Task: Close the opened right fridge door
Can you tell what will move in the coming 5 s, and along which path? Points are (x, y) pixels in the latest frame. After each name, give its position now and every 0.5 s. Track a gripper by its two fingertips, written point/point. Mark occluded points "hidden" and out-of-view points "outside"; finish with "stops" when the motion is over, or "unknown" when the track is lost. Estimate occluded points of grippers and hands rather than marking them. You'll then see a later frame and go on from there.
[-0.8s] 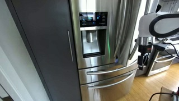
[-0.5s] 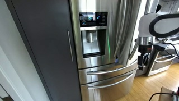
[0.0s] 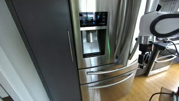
gripper: (146, 64)/(142, 68) (155, 47)/(150, 53) (162, 37)/(157, 44) (159, 31)/(154, 38) (155, 22)/(152, 28) (156, 19)/(152, 25) (153, 21)/(149, 25) (150, 20)/(146, 25) (145, 20)/(140, 24) (141, 20)/(135, 24) (137, 19)/(131, 22)

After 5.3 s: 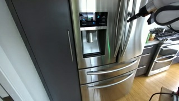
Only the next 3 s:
gripper: (134, 18)/(128, 22) (131, 18)/(124, 21) (132, 17)/(125, 20) (137, 14)/(130, 16) (151, 13)/(144, 15) (166, 10)/(159, 12) (172, 8)/(163, 10)

